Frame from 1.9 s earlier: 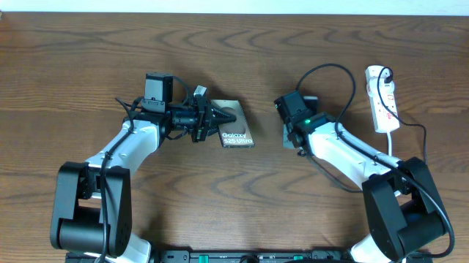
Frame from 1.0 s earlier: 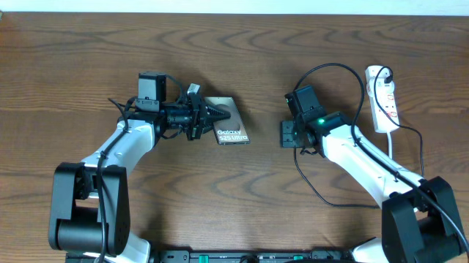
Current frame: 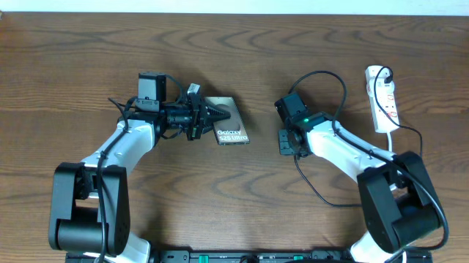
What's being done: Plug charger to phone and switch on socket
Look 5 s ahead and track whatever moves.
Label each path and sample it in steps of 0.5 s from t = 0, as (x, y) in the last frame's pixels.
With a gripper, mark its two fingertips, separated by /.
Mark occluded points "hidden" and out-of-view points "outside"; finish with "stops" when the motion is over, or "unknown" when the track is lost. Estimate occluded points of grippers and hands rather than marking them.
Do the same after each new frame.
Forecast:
Galaxy smartphone: (227, 121) (226, 116) (222, 98) (223, 85) (227, 82) stops
black charger cable: (388, 197) (378, 204) (353, 206) (337, 205) (332, 203) (329, 200) stops
robot's left gripper: (229, 116)/(229, 115) (229, 116)/(229, 115) (222, 89)/(222, 88) (222, 80)/(222, 79) (232, 74)/(232, 73) stops
robot's right gripper: (292, 145)/(296, 145) (290, 147)/(290, 147) (266, 151)/(266, 151) (252, 157)/(252, 157) (250, 151)/(250, 151) (245, 146)/(245, 146) (243, 143)/(243, 143) (244, 143)/(244, 143) (245, 141)/(245, 141) stops

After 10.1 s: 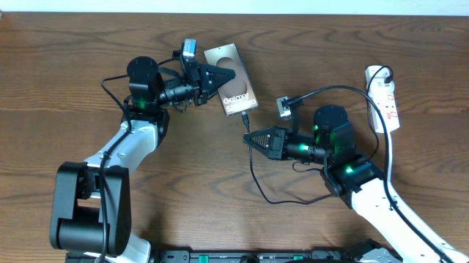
robot's left gripper: (233, 73)/(234, 72) (233, 72)/(233, 72) (233, 72)/(233, 71) (236, 72)/(236, 72) (236, 72)/(236, 72) (238, 76)/(238, 76) (239, 80)/(239, 80) (240, 81)/(240, 81) (238, 77)/(238, 76) stops

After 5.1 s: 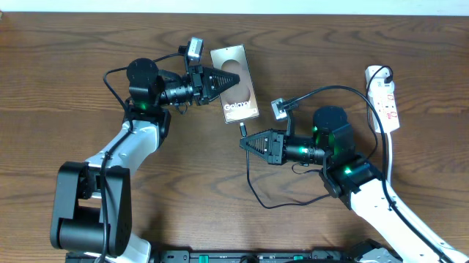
Galaxy smartphone: (234, 83) (234, 83) (234, 83) (234, 83) (234, 83) (232, 82) (234, 85) (231, 83) (225, 80) stops
robot's left gripper: (238, 77)/(238, 77) (238, 77)/(238, 77) (238, 77)/(238, 77) (238, 77)/(238, 77) (238, 77)/(238, 77) (236, 77)/(236, 76) (237, 78)/(237, 77) (236, 77)/(236, 77) (227, 73)/(227, 73) stops
robot's right gripper: (242, 142)/(242, 142) (242, 141)/(242, 141) (243, 140)/(243, 140) (243, 140)/(243, 140) (242, 139)/(242, 139) (244, 130)/(244, 130) (235, 139)/(235, 139) (235, 141)/(235, 141) (235, 143)/(235, 143) (237, 139)/(237, 139) (230, 139)/(230, 139)

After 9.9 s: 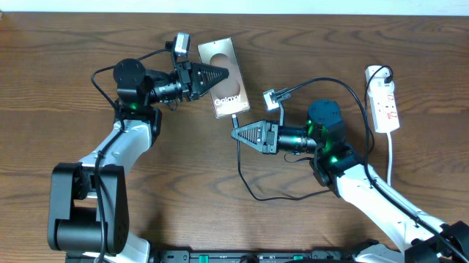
Galaxy smartphone: (224, 77) (224, 78) (224, 79) (227, 81) (227, 82) (226, 83) (223, 80) (218, 75) (218, 72) (224, 87) (225, 103)
black charger cable: (320, 193) (320, 193) (320, 193) (320, 193) (321, 193) (322, 194) (322, 193) (322, 192) (322, 190) (322, 195) (324, 203)
robot's left gripper: (227, 71)/(227, 71) (227, 71)/(227, 71) (227, 72)/(227, 72) (230, 75)/(230, 74) (230, 75)/(230, 75) (230, 77)/(230, 76) (228, 76)/(228, 75) (222, 69)/(222, 69) (222, 62)/(222, 62) (228, 84)/(228, 84) (229, 93)/(229, 93)
robot's right gripper: (233, 134)/(233, 134) (233, 133)/(233, 133) (234, 130)/(234, 130) (230, 141)/(236, 137) (229, 154)/(248, 146) (234, 135)/(239, 134) (233, 130)/(233, 130) (227, 122)/(227, 122) (227, 116)/(227, 116) (238, 127)/(258, 120) (273, 140)/(315, 131)

